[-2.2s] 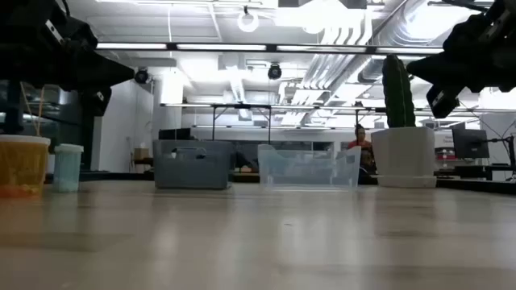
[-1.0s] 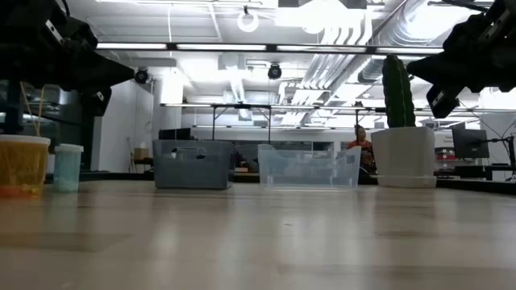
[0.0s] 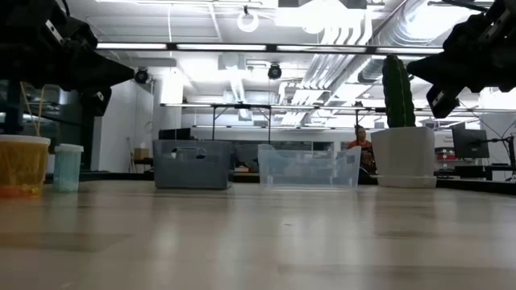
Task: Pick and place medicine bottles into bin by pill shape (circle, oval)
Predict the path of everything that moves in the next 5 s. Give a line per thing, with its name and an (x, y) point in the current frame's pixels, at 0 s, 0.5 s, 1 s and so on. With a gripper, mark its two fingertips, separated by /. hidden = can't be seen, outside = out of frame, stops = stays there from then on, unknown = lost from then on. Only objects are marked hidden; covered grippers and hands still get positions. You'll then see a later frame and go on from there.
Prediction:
robot's left gripper: (134, 75)/(134, 75) (134, 75)/(134, 75) (140, 42)/(140, 42) (162, 1)/outside (110, 61)/(98, 51) (90, 116)/(70, 113) (82, 139)/(54, 135) (76, 147)/(46, 144) (78, 148)/(48, 145) (77, 160)/(47, 158) (78, 161)/(48, 159)

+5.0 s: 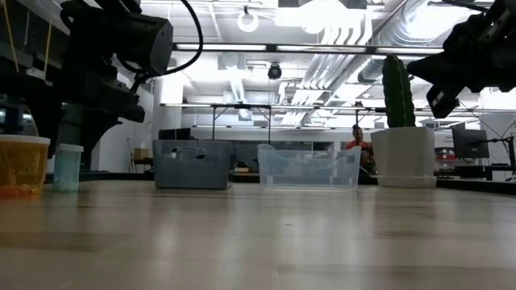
teal medicine bottle with white cap: hidden hidden (76, 154) (144, 79) (202, 14) (202, 52) (190, 115) (184, 162) (181, 167) stops
robot's left gripper: (78, 161)/(48, 159) (70, 160)/(55, 160) (78, 144)/(65, 144) (134, 80)/(127, 79) (200, 4)/outside (204, 21)/(205, 14) (189, 117)/(189, 116) (186, 154)/(185, 155) (184, 159)/(182, 160) (183, 155)/(181, 157) (221, 97)/(227, 91)

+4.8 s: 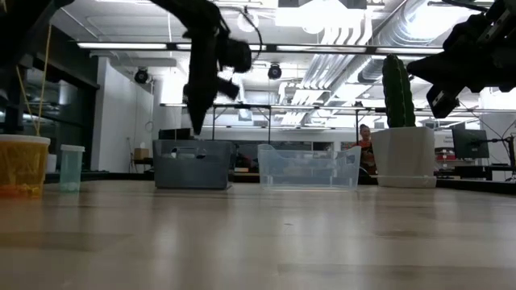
robot's left gripper: (197, 129)/(197, 131) (242, 19)/(248, 1) outside outside outside outside (152, 73)/(156, 56) (99, 124)/(105, 116) (86, 137)/(91, 132) (75, 156)/(76, 158) (73, 162)/(71, 165)
robot's right gripper: (408, 70)/(408, 70) (408, 70)/(408, 70) (408, 70)/(408, 70) (401, 51)/(401, 51) outside outside outside outside outside outside outside

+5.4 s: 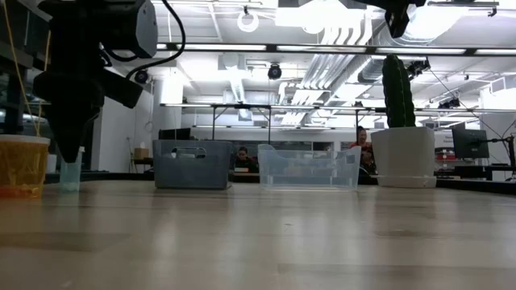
teal medicine bottle with white cap: (71, 168) (83, 145) (197, 2) hidden (200, 81) (195, 132) (191, 162) (190, 167) stops
robot's left gripper: (71, 162)/(69, 164) (87, 138)/(85, 138) outside outside (208, 39)/(212, 34) (190, 132)/(192, 132) (188, 159)/(190, 160) (187, 162)/(188, 163) (187, 162)/(188, 164) (207, 127)/(214, 124) outside

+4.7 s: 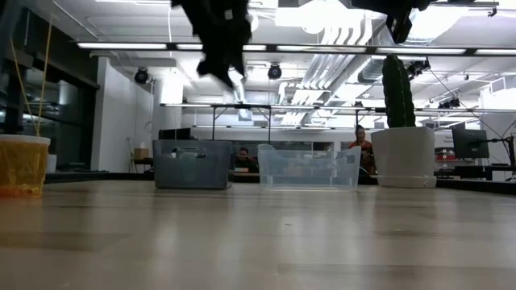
robot's left gripper: (237, 85)/(247, 75) outside outside outside outside outside stops
robot's right gripper: (352, 3)/(352, 3) (352, 3)/(352, 3) (352, 2)/(352, 3) outside outside outside/(405, 1) outside outside outside outside outside

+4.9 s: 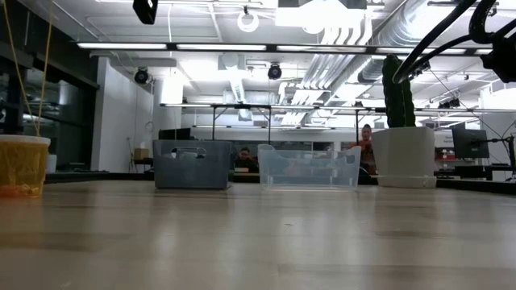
translucent medicine bottle with dark pills: hidden hidden hidden (418, 43) (335, 16) (306, 6) (306, 6) (318, 60) (324, 126) (320, 126) (327, 146)
robot's right gripper: outside outside outside (421, 29)/(426, 41) (346, 4)/(348, 15) outside/(321, 9) outside/(321, 8) (324, 53)/(329, 58) (324, 116)/(329, 117) (321, 112)/(327, 114) (330, 142)/(337, 143)

